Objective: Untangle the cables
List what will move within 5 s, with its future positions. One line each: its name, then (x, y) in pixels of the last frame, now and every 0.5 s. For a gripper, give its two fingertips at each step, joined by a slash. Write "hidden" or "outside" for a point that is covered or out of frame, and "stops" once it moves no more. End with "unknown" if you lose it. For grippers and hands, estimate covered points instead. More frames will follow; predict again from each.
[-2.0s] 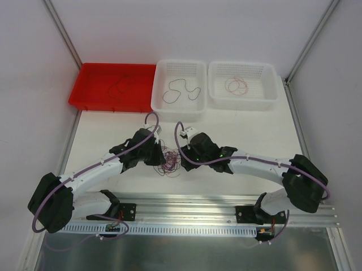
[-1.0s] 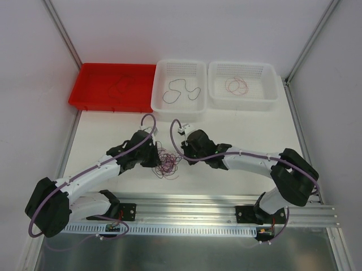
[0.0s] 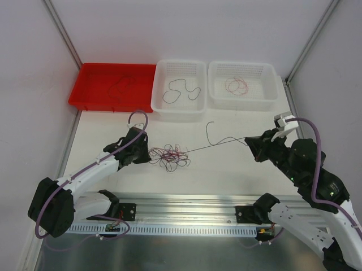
dark purple cable: (169, 158) (169, 159) (171, 161) (174, 163) (174, 164) (173, 162) (174, 160) stops
long dark purple cable: (189, 150) (189, 152) (189, 157) (189, 162) (189, 162) (189, 161) (193, 158) (198, 156) (195, 161) stops
dark brown cable: (169, 157) (168, 159) (171, 161) (175, 163) (175, 164) (174, 162) (176, 160) (178, 157) stops
thin pink-red cable: (168, 155) (168, 157) (171, 159) (176, 161) (176, 161) (175, 160) (168, 152) (159, 142) (162, 143) (165, 145) (166, 146)
robot's left gripper: (148, 158)/(148, 158) (149, 152)/(150, 152) (138, 155)/(150, 152) (153, 152)/(168, 157) (166, 144)/(174, 152) (171, 147)/(172, 148) (129, 112)/(130, 112) (93, 104)/(94, 104) (118, 117)/(118, 117) stops
robot's right gripper: (247, 137)/(247, 137) (258, 136)/(258, 136) (247, 144)/(247, 144) (237, 145)/(237, 145) (232, 146)/(232, 146) (232, 147)/(232, 147) (254, 147)/(254, 147) (257, 149)/(258, 149) (231, 145)/(244, 145) (186, 148)/(192, 143) (167, 152)/(170, 148)

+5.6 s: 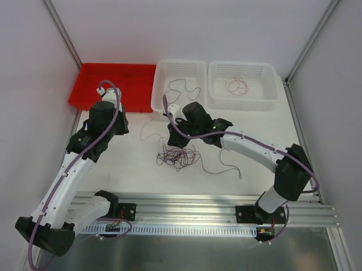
dark purple cable: (174, 158) (175, 152) (176, 156) (196, 156) (210, 160) (210, 160) (210, 160) (210, 160) (184, 153) (123, 135) (119, 134)
long dark purple cable: (195, 161) (195, 158) (196, 160) (207, 159) (222, 163) (222, 163) (222, 163) (222, 163) (225, 163) (233, 161) (240, 162)
dark brown cable: (177, 157) (178, 152) (182, 155) (202, 152) (219, 157) (219, 157) (219, 157) (219, 157) (222, 158) (228, 155) (234, 155)
thin pink-red cable: (169, 147) (179, 139) (188, 130) (213, 121) (227, 142) (228, 154) (228, 155) (227, 156) (228, 156) (232, 152) (236, 152)
robot's left gripper: (123, 121)/(127, 121) (133, 131)/(148, 134) (139, 131)/(154, 136) (141, 133)/(156, 137) (160, 142)/(174, 148) (182, 146)/(196, 151) (190, 150)/(203, 150) (196, 154)/(201, 153) (186, 147)/(187, 147) (122, 114)/(123, 114) (101, 115)/(101, 115)
robot's right gripper: (168, 144)/(168, 144) (181, 113)/(181, 113) (203, 84)/(203, 84) (237, 50)/(237, 50) (227, 113)/(227, 113) (257, 155)/(259, 156) (239, 156)/(256, 162) (224, 158)/(242, 163) (227, 164)/(232, 165) (246, 159)/(246, 159) (252, 152)/(253, 152)

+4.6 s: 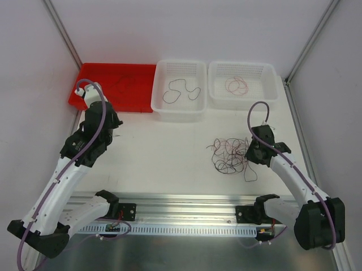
dark purple cable: (111, 132) (120, 134) (132, 123) (156, 90) (176, 86) (176, 93) stops
long dark purple cable: (234, 161) (241, 162) (242, 162) (242, 162) (242, 162) (240, 162) (230, 164) (210, 165) stops
dark brown cable: (230, 155) (235, 155) (235, 155) (235, 155) (235, 155) (234, 155) (225, 158) (210, 157) (213, 155) (213, 155) (207, 154)
thin pink-red cable: (233, 151) (236, 152) (236, 152) (236, 152) (236, 152) (235, 153) (227, 155) (213, 154) (216, 153) (216, 153) (210, 152)
robot's left gripper: (112, 112)/(113, 112) (104, 116)/(105, 115) (127, 105)/(128, 105) (153, 59)/(153, 59) (161, 65)/(179, 64) (151, 97)/(171, 99) (149, 144)/(167, 146) (157, 156)/(174, 158) (181, 149)/(199, 153) (197, 147)/(214, 152) (200, 152)/(201, 152)
robot's right gripper: (249, 158)/(249, 158) (248, 152)/(250, 153) (226, 152)/(244, 155) (227, 156)/(245, 158) (227, 159)/(244, 161) (229, 159)/(247, 162) (198, 164)/(211, 162) (200, 153)/(212, 150) (241, 153)/(251, 156) (235, 158)/(244, 161) (234, 159)/(236, 159)

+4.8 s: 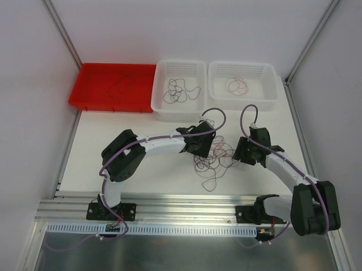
long dark purple cable: (211, 164) (204, 160) (192, 152) (189, 160) (190, 160) (190, 160) (189, 160) stops
dark brown cable: (213, 155) (196, 151) (177, 148) (174, 155) (176, 156) (176, 156) (176, 155) (177, 154) (176, 157) stops
thin pink-red cable: (215, 154) (198, 149) (176, 147) (176, 156) (178, 157) (178, 158) (175, 155) (173, 152) (173, 156) stops
robot's left gripper: (198, 152)/(206, 155) (182, 147)/(183, 147) (159, 142)/(159, 142) (164, 157)/(165, 157) (167, 158)/(168, 158) (167, 158)/(167, 158) (162, 154)/(163, 154) (155, 154)/(156, 154) (157, 156)/(158, 156) stops
robot's right gripper: (233, 157)/(240, 160) (237, 154)/(237, 154) (243, 140)/(243, 140) (228, 150)/(240, 152) (203, 158)/(212, 158) (190, 163)/(198, 162) (195, 160)/(195, 160) (206, 153)/(206, 153) (201, 167)/(203, 166) (201, 161)/(206, 160) (199, 153)/(207, 151)

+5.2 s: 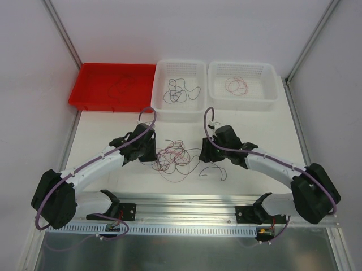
long dark purple cable: (187, 161) (186, 161) (183, 162) (178, 162) (174, 161) (172, 160) stops
dark brown cable: (176, 157) (176, 157) (191, 147) (226, 137) (254, 136) (256, 141) (241, 150) (216, 158) (213, 161) (215, 150) (203, 124)
thin pink-red cable: (173, 158) (172, 158) (171, 157) (168, 158) (162, 159) (158, 157) (157, 154) stops
robot's left gripper: (156, 158)/(157, 158) (156, 158)/(157, 158) (152, 159)/(153, 159) (148, 159)/(148, 159) (143, 159)/(144, 159) (134, 158)/(137, 157) (139, 142)/(158, 142) (181, 144)/(195, 160) (208, 150)/(215, 161) (214, 153)/(215, 153) (211, 100)/(211, 101)
robot's right gripper: (199, 158)/(207, 156) (194, 160)/(197, 159) (217, 139)/(217, 139) (279, 114)/(279, 114) (303, 113)/(303, 113) (321, 116)/(321, 116) (247, 132)/(247, 132) (223, 147)/(223, 147) (219, 150)/(219, 150) (221, 153)/(231, 146) (246, 158)/(265, 151)

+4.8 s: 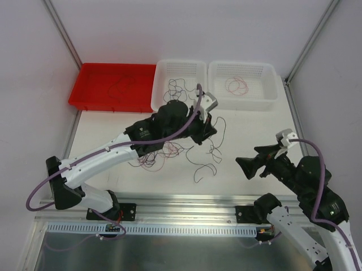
dark brown cable: (216, 140) (178, 92) (146, 70) (119, 65) (107, 78) (109, 95) stops
robot's left gripper: (216, 130)/(217, 130) (185, 59)/(186, 60) (124, 31)/(124, 31) (98, 31)/(98, 30) (96, 57)/(97, 57) (94, 80)/(110, 71) (118, 103)/(136, 95) (128, 145)/(145, 140) (135, 152)/(149, 149) (142, 157)/(153, 156) (148, 158)/(152, 158)
robot's right gripper: (237, 157)/(255, 148) (245, 166)/(264, 161) (243, 167)/(262, 164) (242, 168)/(261, 164) (240, 168)/(259, 165) (239, 168)/(258, 165) (228, 169)/(246, 166) (208, 166)/(223, 163) (192, 158)/(204, 155) (180, 153)/(189, 153) (179, 150)/(187, 152)

